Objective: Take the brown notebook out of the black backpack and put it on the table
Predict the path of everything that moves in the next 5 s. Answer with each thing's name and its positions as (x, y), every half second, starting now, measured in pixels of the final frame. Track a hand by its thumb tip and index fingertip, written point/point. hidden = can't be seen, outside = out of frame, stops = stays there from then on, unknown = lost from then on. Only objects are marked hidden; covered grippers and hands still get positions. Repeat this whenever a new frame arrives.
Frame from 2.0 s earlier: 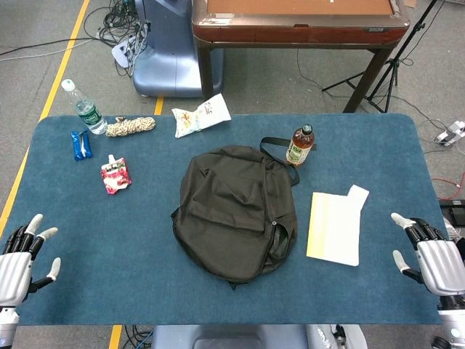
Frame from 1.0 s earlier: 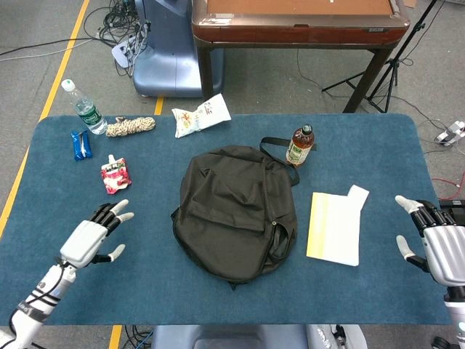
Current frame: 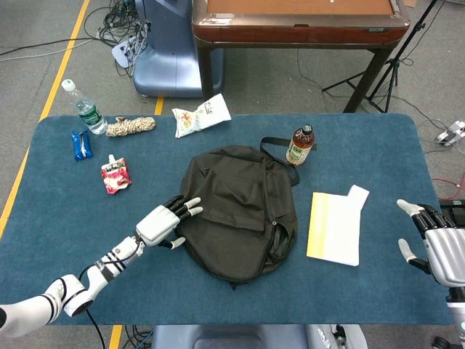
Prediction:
left robot hand: (184, 238)/(201, 209) (193, 234)/(205, 218) (192, 219)/(202, 217) (187, 199)/(197, 197) (185, 180)/(193, 178) (188, 173)/(195, 171) stops
right robot hand: (401, 241)/(398, 201) (407, 241)/(405, 202) (404, 243)/(402, 204) (377, 250)/(368, 213) (324, 266)/(305, 233) (282, 275)/(259, 247) (265, 268)/(242, 242) (272, 270)/(252, 243) (265, 262)/(247, 236) (246, 252)/(229, 226) (240, 248)/(222, 218)

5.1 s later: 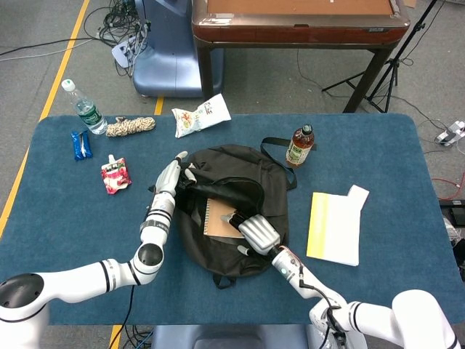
brown spiral notebook: (230, 209) (230, 207) (230, 206) (230, 203) (230, 199) (230, 199) (230, 200) (234, 231) (263, 237) (276, 231) (275, 229)
left robot hand: (187, 171)/(195, 168) (184, 170)/(193, 168) (183, 170)/(191, 168) (183, 170)/(191, 168) (182, 170)/(189, 167) (182, 169)/(189, 166) (182, 168)/(190, 165) (183, 167)/(193, 167) (190, 173)/(193, 159) (182, 180)/(178, 155) (161, 175)/(154, 150)
right robot hand: (239, 247)/(222, 217) (236, 245)/(219, 215) (235, 240)/(221, 211) (234, 234)/(222, 208) (233, 223)/(224, 206) (233, 219)/(228, 209) (234, 218)/(228, 211) (243, 222)/(233, 218) (278, 216)/(265, 217) (295, 207)/(282, 206) (291, 191)/(281, 176)

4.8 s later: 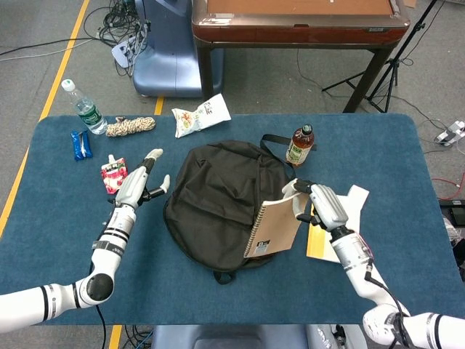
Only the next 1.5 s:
left robot hand: (168, 176)/(161, 151) (148, 172)/(139, 148) (114, 180)/(105, 152) (77, 217)/(72, 187)
right robot hand: (296, 198)/(283, 191) (282, 178)/(278, 145) (331, 190)/(321, 166) (371, 223)/(360, 204)

